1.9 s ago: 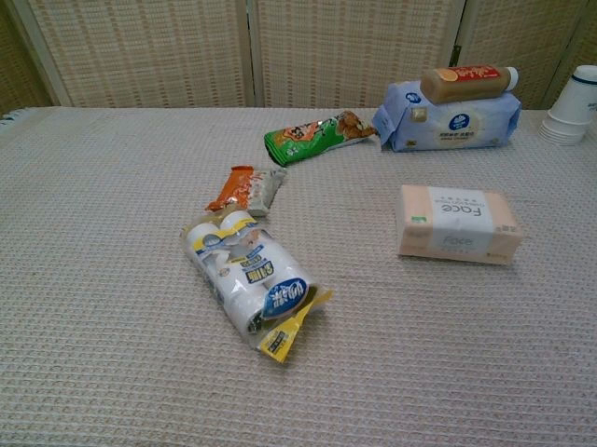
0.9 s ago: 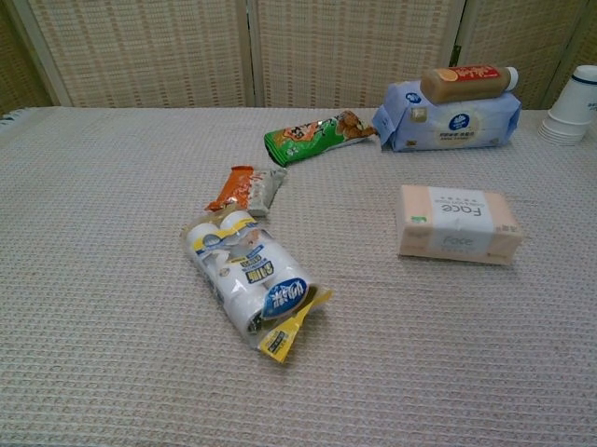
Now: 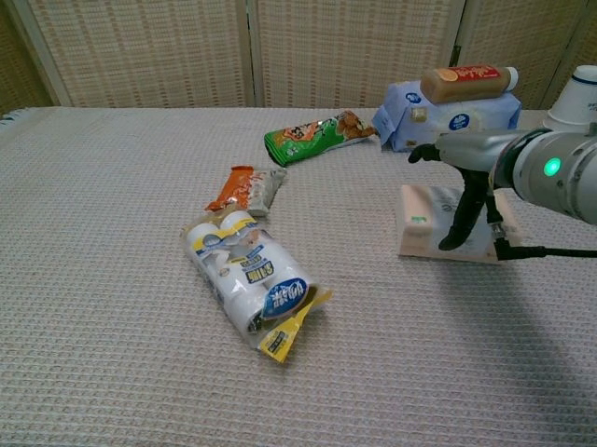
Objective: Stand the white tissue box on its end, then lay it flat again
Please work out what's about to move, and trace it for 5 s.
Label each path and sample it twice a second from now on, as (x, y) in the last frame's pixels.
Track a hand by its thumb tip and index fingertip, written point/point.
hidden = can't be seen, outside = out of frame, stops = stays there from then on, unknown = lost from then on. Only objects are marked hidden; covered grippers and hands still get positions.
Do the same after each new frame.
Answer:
peach and white tissue pack: (457, 223) (457, 223) (459, 227) (448, 220) (414, 175) (452, 134) (465, 172) (469, 198) (478, 207) (486, 208) (488, 208)
five-fingered robot hand: (442, 246)/(411, 160) (442, 239)/(417, 157) (430, 244)/(411, 183) (414, 230)/(404, 177) (399, 168)/(399, 117) (466, 114)/(470, 68) (478, 160)/(477, 108) (480, 189)/(476, 137) (491, 203)/(489, 149) (503, 210)/(496, 147) (507, 215)/(496, 138)

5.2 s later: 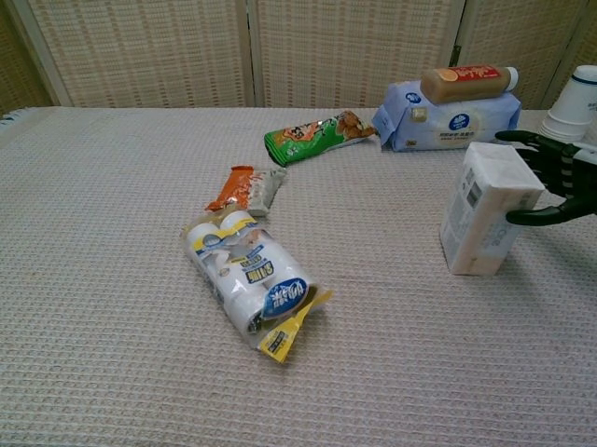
peach and white tissue pack: (490, 208) (490, 208) (490, 208) (490, 208) (490, 208) (490, 208) (486, 207) (489, 208) (455, 147) (451, 116) (449, 147)
five-fingered robot hand: (509, 217)/(498, 135) (534, 188)/(514, 95) (543, 133)/(518, 22) (530, 156)/(479, 70) (534, 183)/(487, 109) (518, 195)/(475, 123) (510, 192)/(473, 142) (506, 188)/(481, 142) (486, 133)/(471, 83) (500, 109)/(490, 63) (502, 147)/(491, 100)

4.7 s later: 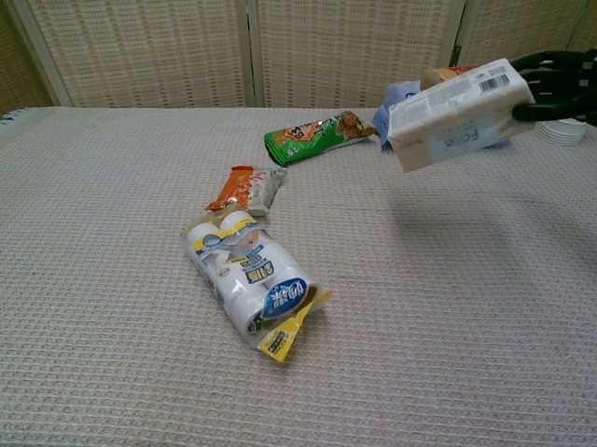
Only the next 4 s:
peach and white tissue pack: (460, 115) (442, 168) (436, 203) (452, 215) (464, 219) (469, 217) (476, 221) stops
five-fingered robot hand: (516, 113)/(505, 68) (493, 170)/(481, 122) (486, 210)/(473, 159) (505, 227)/(488, 176) (517, 236)/(498, 183) (526, 233)/(505, 181) (549, 225)/(524, 161) (565, 206)/(540, 121) outside

